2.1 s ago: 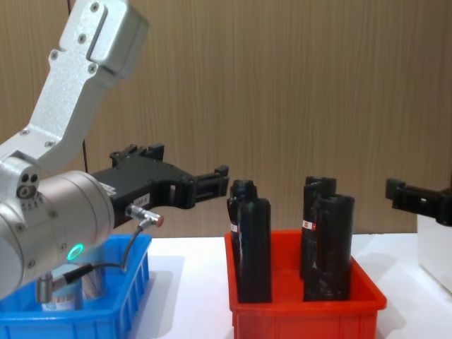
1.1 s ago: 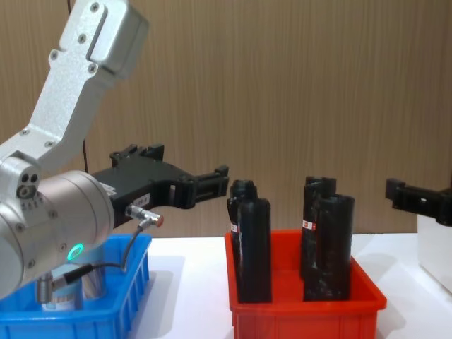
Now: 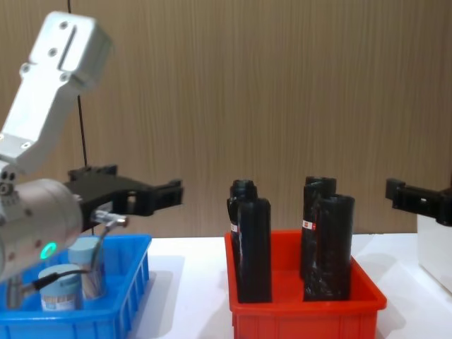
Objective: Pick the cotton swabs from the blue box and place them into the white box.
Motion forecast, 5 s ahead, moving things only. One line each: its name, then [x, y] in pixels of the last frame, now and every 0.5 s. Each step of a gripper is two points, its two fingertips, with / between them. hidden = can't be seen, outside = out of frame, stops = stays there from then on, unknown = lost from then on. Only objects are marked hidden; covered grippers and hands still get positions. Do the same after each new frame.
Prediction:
cotton swab jar with blue lid: [62, 296] [62, 296] [62, 296] [62, 296] [62, 296] [64, 296] [74, 278] [92, 235] [134, 182] [183, 136] [222, 119]
left gripper: [177, 192]/[112, 176] [133, 211]/[70, 201] [111, 223]/[52, 218] [100, 235]/[42, 235] [96, 251]/[38, 253] [96, 266]/[48, 266] [102, 255]/[69, 255] [118, 211]/[84, 210] [159, 155]/[125, 155] [208, 102]/[176, 106] [248, 82]/[216, 88]

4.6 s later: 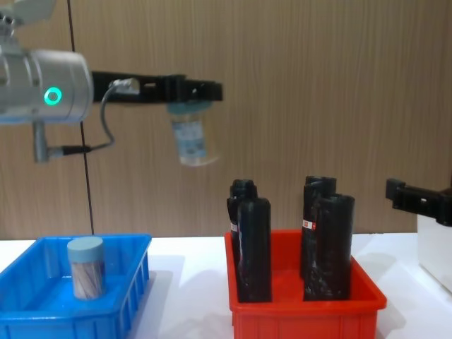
cotton swab jar with blue lid: [193, 127] [229, 117] [265, 106] [279, 102] [281, 101] stops
left gripper: [218, 92]/[186, 96] [255, 79]/[223, 86] [293, 67]/[261, 76] [307, 62]/[275, 72] [310, 62]/[277, 72] stops
right gripper: [391, 190]/[451, 176] [391, 190]/[451, 175] [390, 189]/[451, 175] [377, 184]/[440, 167] [361, 175]/[423, 161] [343, 165]/[403, 154] [321, 154]/[381, 146] [300, 145]/[358, 140] [281, 138]/[335, 134] [272, 131]/[321, 128] [269, 130]/[316, 126]

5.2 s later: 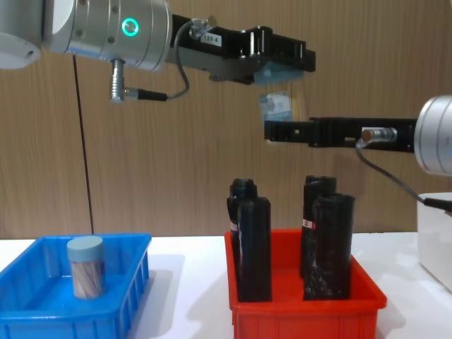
cotton swab jar with blue lid: [282, 101] [285, 100] [287, 99] [287, 96] [288, 91] [290, 83] [296, 85] [303, 88] [312, 90] [338, 90] [379, 94]
left gripper: [311, 61]/[278, 71] [311, 61]/[278, 71] [311, 61]/[278, 71] [310, 58]/[277, 69] [313, 57]/[273, 72] [317, 58]/[266, 78] stops
right gripper: [269, 131]/[315, 126] [273, 132]/[313, 128] [277, 132]/[311, 128] [278, 129]/[312, 125] [279, 125]/[313, 121] [280, 119]/[314, 117] [284, 122]/[318, 121] [288, 124]/[323, 126] [295, 126]/[330, 130] [318, 125]/[354, 129] [356, 127]/[392, 130]

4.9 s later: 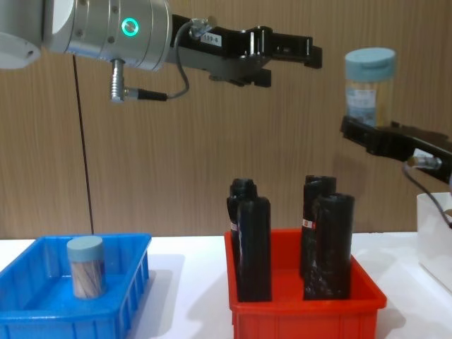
cotton swab jar with blue lid: [369, 93] [415, 100] [451, 106] hidden hidden hidden hidden hidden hidden hidden hidden
left gripper: [317, 58]/[266, 78] [317, 58]/[266, 78] [317, 58]/[266, 78] [317, 58]/[266, 78] [317, 58]/[266, 78] [317, 58]/[266, 78] [317, 58]/[266, 78] [305, 79]/[253, 93] [277, 122]/[223, 123] [249, 157]/[193, 145] [230, 177]/[167, 155]
right gripper: [346, 126]/[385, 129] [397, 131]/[422, 134] [438, 135]/[451, 137] outside outside outside outside outside outside [420, 189]/[451, 177] [391, 191]/[451, 177]

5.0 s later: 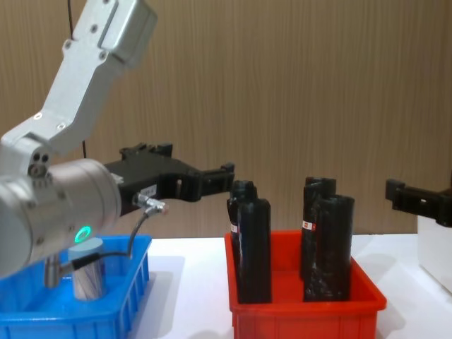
right gripper: [391, 191]/[451, 177] [391, 191]/[451, 177] [391, 191]/[451, 177] [390, 191]/[451, 178] [377, 201]/[433, 189] [355, 206]/[404, 200] [345, 202]/[389, 200] [337, 198]/[378, 198] [344, 196]/[376, 192] [347, 205]/[374, 195] [348, 210]/[371, 197]

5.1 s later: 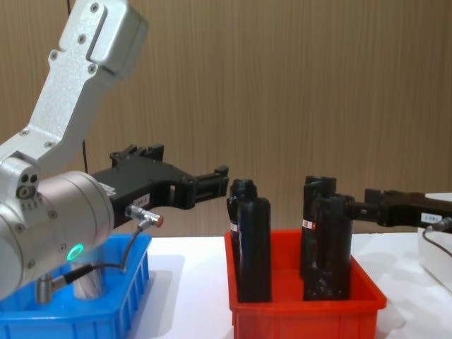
black garbage bag roll: [331, 256] [331, 256] [331, 256] [331, 254] [331, 245] [336, 207] [366, 176] [421, 159] hidden hidden hidden
right gripper: [347, 210]/[370, 198] [337, 209]/[362, 198] [320, 209]/[353, 201] [315, 212]/[345, 205] [320, 201]/[350, 196] [328, 159]/[357, 157] [359, 125]/[389, 125] [416, 106]/[441, 106] outside outside outside

